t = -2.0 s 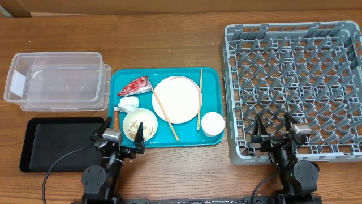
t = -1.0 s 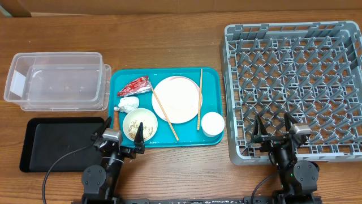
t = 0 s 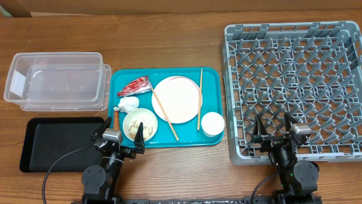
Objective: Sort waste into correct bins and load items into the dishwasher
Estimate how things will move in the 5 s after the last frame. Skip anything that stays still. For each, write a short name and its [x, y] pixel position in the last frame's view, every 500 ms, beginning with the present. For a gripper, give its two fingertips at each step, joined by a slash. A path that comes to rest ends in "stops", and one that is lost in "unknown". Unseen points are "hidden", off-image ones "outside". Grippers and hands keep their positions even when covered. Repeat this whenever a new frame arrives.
robot's left gripper: [111, 118]/[141, 123] [120, 118]/[145, 123] [122, 121]/[147, 131] [115, 121]/[144, 114] [138, 123]/[139, 122] [142, 116]/[154, 116] [147, 120]/[157, 120] [150, 125]/[160, 125] [153, 127]/[157, 128] [152, 123]/[157, 123] [154, 123]/[155, 123]

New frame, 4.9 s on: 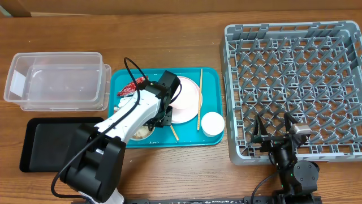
white bowl: [138, 123] [136, 121] [115, 119] [83, 122] [70, 130] [61, 131] [56, 125] [58, 124] [63, 123] [65, 124] [67, 125]
rice and food scraps: [139, 126] [137, 124] [115, 123] [84, 128] [72, 143] [69, 152] stops
robot's left gripper: [153, 123]/[155, 123] [153, 124]/[153, 124] [150, 114]/[150, 114] [96, 114]/[96, 114] [73, 120]/[73, 120] [61, 131]/[61, 131] [56, 124]/[56, 124] [57, 124]/[57, 124] [61, 121]/[61, 121] stops

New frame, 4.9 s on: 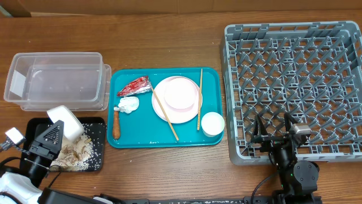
white bowl: [66, 124] [73, 127] [80, 129] [96, 125] [121, 121] [139, 126] [141, 127] stops
robot's left gripper: [61, 121]/[61, 121] [60, 121]/[60, 121] [78, 121]/[78, 121] [94, 115]/[94, 115] [139, 116]/[140, 116] [154, 124]/[154, 124] [158, 127]/[158, 127] [157, 127]/[164, 127] [149, 106]/[166, 107] [116, 99]/[134, 98] [121, 107]/[138, 107]

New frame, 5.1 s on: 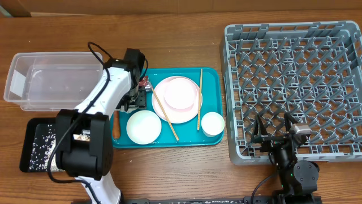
crumpled white napkin: [128, 104] [127, 106] hidden hidden hidden [70, 91] hidden hidden [67, 91] stops
red foil wrapper: [135, 86] [135, 86] [135, 86] [135, 86] [135, 86] [135, 86] [135, 86] [135, 86] [135, 87] [132, 91] [132, 95]
robot's left gripper: [121, 107]/[139, 107] [129, 109]/[129, 109] [125, 100]/[125, 100] [99, 75]/[99, 75] [62, 85]/[62, 85] [47, 89]/[71, 79] [108, 60]/[133, 69] [125, 67]/[145, 81] [133, 81]/[149, 96] [132, 86]/[145, 98] [135, 94]/[135, 94]

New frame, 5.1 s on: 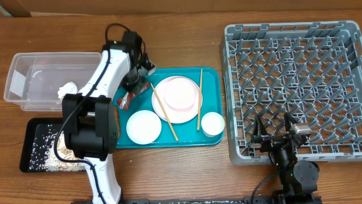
red foil wrapper: [132, 95] [114, 74] [81, 83] [75, 84] [81, 82] stops
robot's left gripper: [134, 90]/[134, 90] [118, 61]/[118, 61] [67, 76]/[67, 76] [66, 72]/[67, 71] [67, 80]/[77, 74] [70, 70]/[80, 63] [103, 80]/[130, 65] [139, 89]/[169, 82] [169, 108]/[201, 109] [104, 94]/[134, 80] [80, 96]/[108, 77]
robot's right gripper: [257, 116]/[285, 113] [257, 116]/[285, 113] [257, 116]/[285, 113] [257, 116]/[285, 113] [257, 116]/[285, 113] [257, 116]/[285, 113] [257, 116]/[285, 113] [257, 116]/[285, 113] [257, 116]/[285, 113] [259, 117]/[283, 113] [252, 105]/[277, 111]

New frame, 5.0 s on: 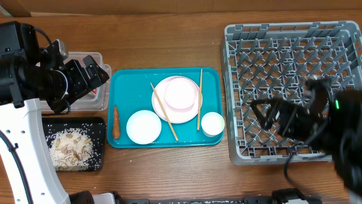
robot's right gripper: [252, 105]/[277, 111] [187, 108]/[215, 103] [173, 127]/[193, 119] [171, 129]/[187, 124] [172, 135]/[184, 131] [169, 137]/[179, 134] [170, 136]/[180, 133] [170, 134]/[180, 131] [175, 135]/[180, 134] [180, 137]/[180, 137] [174, 136]/[174, 135]

